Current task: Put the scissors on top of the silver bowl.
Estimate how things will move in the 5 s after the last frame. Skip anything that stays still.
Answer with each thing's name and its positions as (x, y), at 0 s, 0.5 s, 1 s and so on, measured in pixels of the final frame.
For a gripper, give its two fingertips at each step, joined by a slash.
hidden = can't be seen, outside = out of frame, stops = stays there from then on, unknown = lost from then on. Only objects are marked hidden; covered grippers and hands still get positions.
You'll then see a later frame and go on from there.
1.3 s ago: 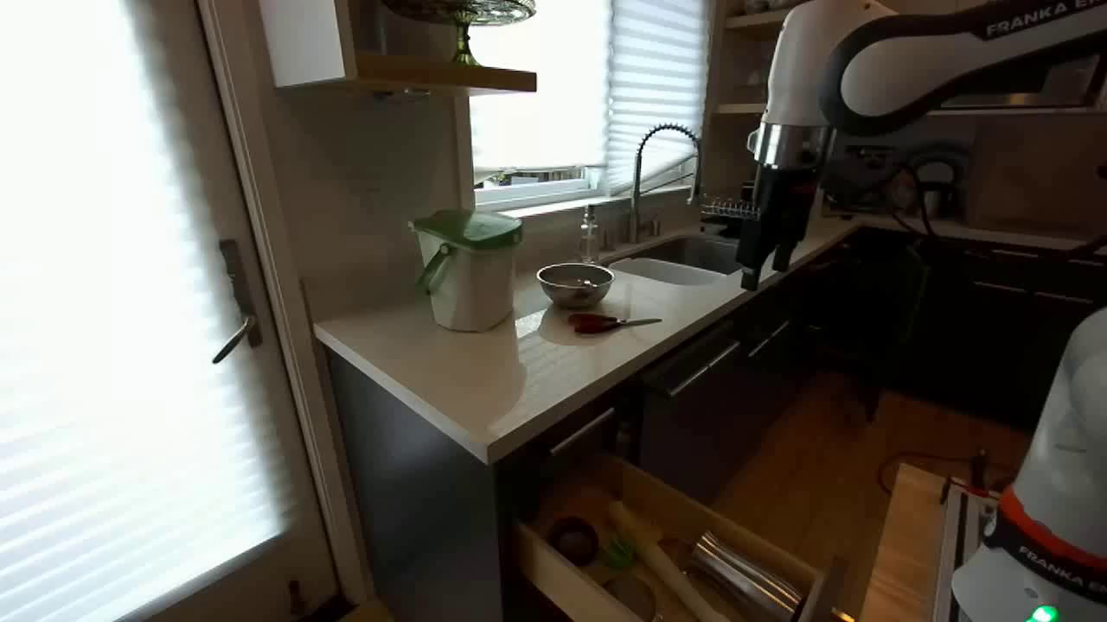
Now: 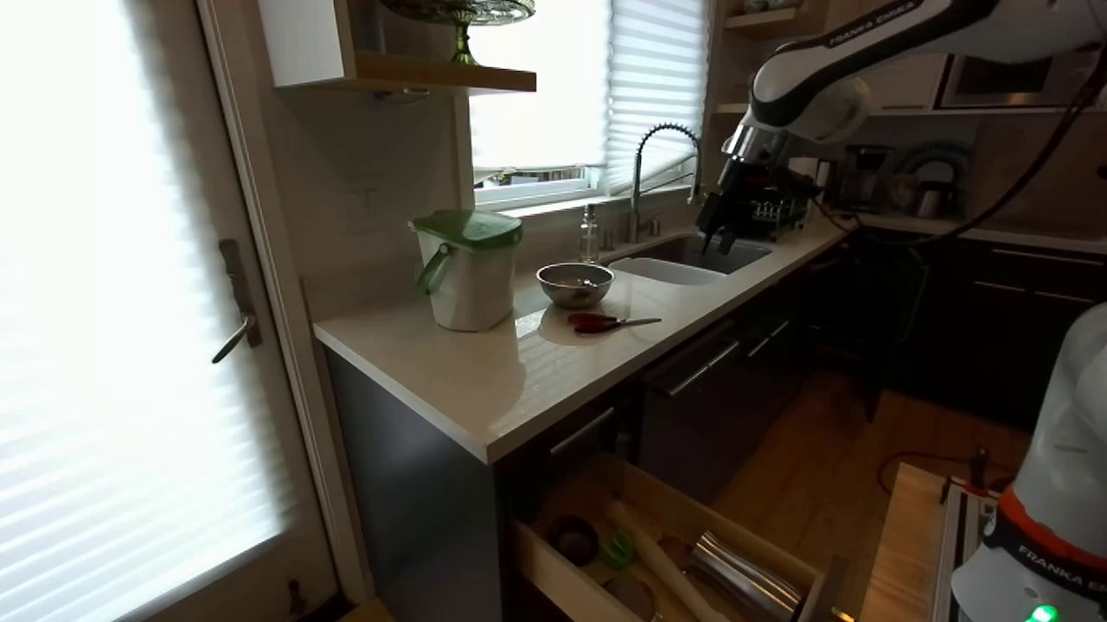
gripper: (722, 254)/(701, 254) (699, 266)/(678, 272) (684, 269)/(670, 277) (655, 285)/(651, 300) (629, 288)/(630, 305) (585, 298)/(588, 316) (592, 308)/(594, 324) (597, 302)/(597, 314) (596, 309)/(596, 320) (595, 318)/(595, 328) (582, 320)/(583, 326)

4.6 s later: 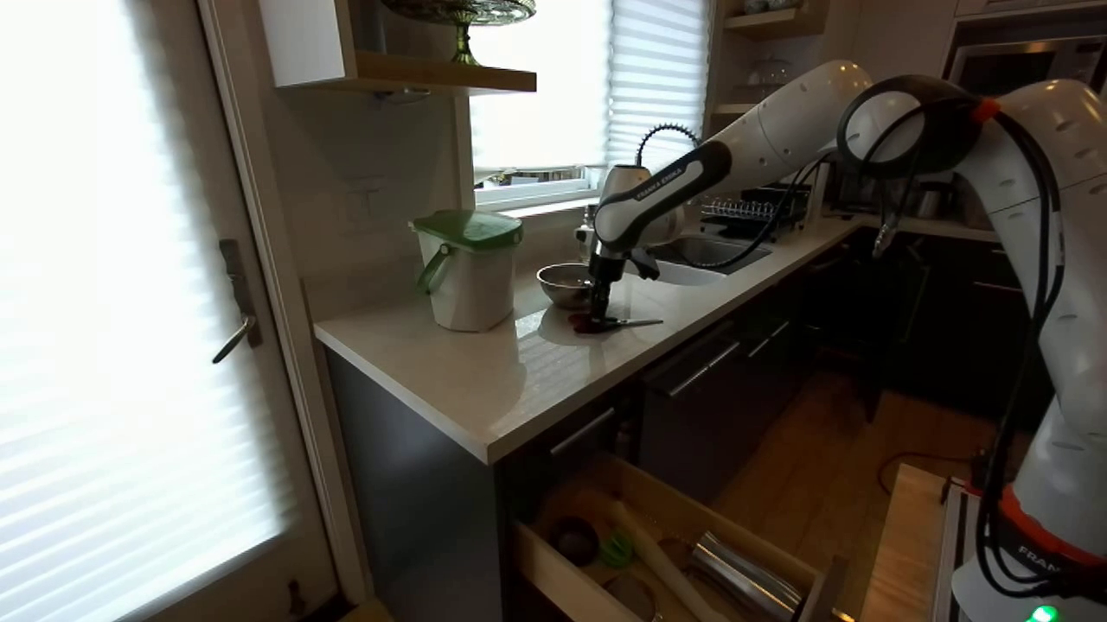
red-handled scissors: (607, 323) (610, 298) (612, 274) (615, 250) (622, 231) (617, 235) (611, 243) (589, 249) (585, 254) (585, 259) (586, 267)
gripper: (594, 320)/(595, 329) (575, 317)/(577, 323) (572, 303)/(579, 309) (612, 236)/(622, 241) (619, 221)/(629, 225) (613, 218)/(625, 221) (607, 237)/(619, 238) (583, 246)/(595, 245) (582, 250)/(594, 248) (589, 254)/(600, 251) (584, 264)/(602, 259)

